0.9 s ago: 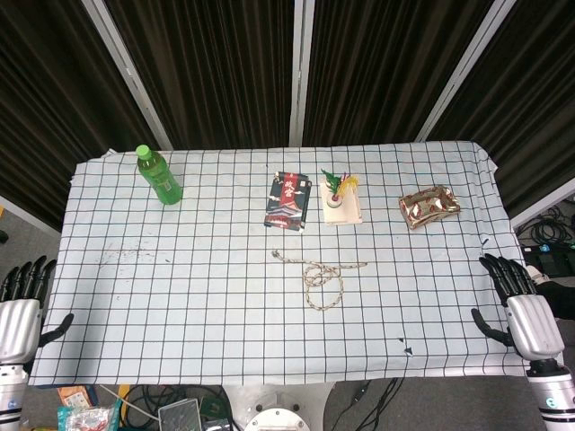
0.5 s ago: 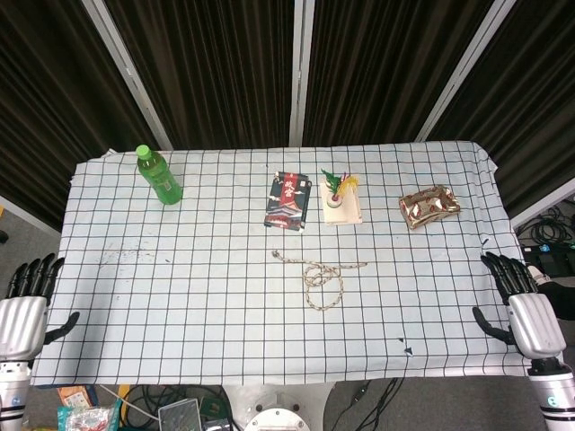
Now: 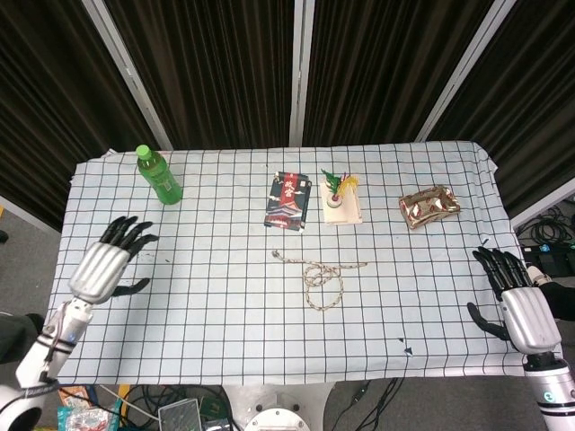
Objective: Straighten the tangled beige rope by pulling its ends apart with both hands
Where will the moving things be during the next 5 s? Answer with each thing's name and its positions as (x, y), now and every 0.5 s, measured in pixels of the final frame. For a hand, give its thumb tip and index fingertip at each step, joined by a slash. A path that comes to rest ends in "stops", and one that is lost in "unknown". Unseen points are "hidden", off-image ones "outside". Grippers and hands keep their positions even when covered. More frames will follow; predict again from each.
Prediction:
beige braided rope: (319, 276) (319, 276) (319, 276) (319, 276) (319, 276) (319, 276) (317, 276) (307, 276) stops
left robot hand: (148, 280)/(159, 238) (248, 262)/(260, 242) (279, 267)/(286, 252) (284, 262)/(288, 252) (286, 262)/(288, 257) (287, 260)/(290, 256) (267, 254)/(270, 251) (226, 268)/(228, 263) (220, 274)/(223, 269) stops
right robot hand: (469, 304)/(473, 251) (460, 302)/(462, 250) (460, 299)/(461, 248) (462, 299)/(463, 247) (464, 298)/(465, 246) (464, 299)/(465, 247) (449, 299)/(446, 248) (398, 293)/(379, 260) (362, 275)/(352, 260) (349, 268)/(342, 259) (349, 266)/(345, 260)

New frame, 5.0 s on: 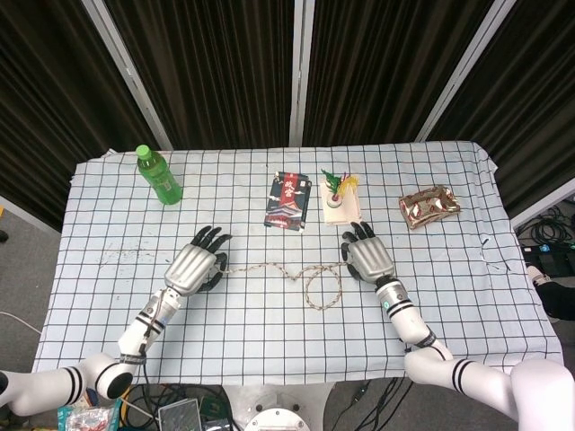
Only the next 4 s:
beige braided rope: (304, 277) (304, 277) (296, 274) (279, 265) (282, 272) (285, 277) stops
left robot hand: (220, 273)/(223, 268) (218, 274)/(221, 269) (200, 269)/(203, 265) (151, 264)/(152, 259) (142, 272)/(144, 266) (149, 275)/(151, 269) (152, 277)/(154, 266) (136, 276)/(139, 246) (82, 279)/(75, 243)
right robot hand: (349, 266)/(345, 260) (348, 265)/(345, 260) (361, 262)/(358, 257) (403, 259)/(400, 254) (423, 271)/(420, 266) (420, 277)/(418, 273) (419, 280)/(416, 270) (438, 279)/(433, 248) (476, 284)/(476, 243)

